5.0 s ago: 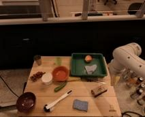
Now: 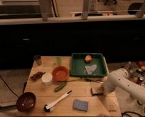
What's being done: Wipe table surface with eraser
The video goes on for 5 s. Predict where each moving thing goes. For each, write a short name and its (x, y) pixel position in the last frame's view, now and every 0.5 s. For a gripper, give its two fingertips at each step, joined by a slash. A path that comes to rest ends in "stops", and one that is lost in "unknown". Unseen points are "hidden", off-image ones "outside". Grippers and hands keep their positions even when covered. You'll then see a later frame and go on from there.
wooden eraser with black felt: (99, 91) (96, 93) (93, 95) (90, 97) (93, 97) (96, 93) (96, 96) (95, 98) (99, 97) (96, 92) (89, 96)
robot's right gripper: (105, 95)/(102, 89) (102, 94)/(101, 93) (97, 94)/(97, 93) (95, 96)/(95, 95) (98, 95)/(97, 94) (101, 91)/(101, 90) (96, 89)/(95, 88) (96, 94)/(95, 93) (103, 94)/(103, 93) (100, 87)/(100, 87) (93, 92)/(93, 91)

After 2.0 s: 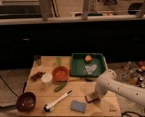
wooden eraser with black felt: (93, 97) (96, 93) (96, 96) (95, 98) (99, 97) (96, 92) (89, 96) (92, 100) (91, 98) (90, 95) (93, 94)
robot's right gripper: (98, 95)/(97, 94) (101, 91)/(101, 90) (96, 89)/(95, 88) (96, 94)/(95, 93) (103, 94)/(103, 93) (100, 87)/(100, 87) (93, 92)/(93, 91) (97, 97)/(97, 96) (105, 92)/(104, 91) (99, 88)/(98, 88) (94, 93)/(93, 92)

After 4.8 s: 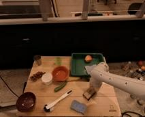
wooden eraser with black felt: (90, 93) (97, 96) (102, 97) (98, 92) (93, 93) (93, 94) stops
robot's right gripper: (94, 89)/(93, 89) (99, 97)/(98, 96) (107, 94)/(106, 94) (102, 90)/(101, 89) (97, 90)/(96, 89) stops

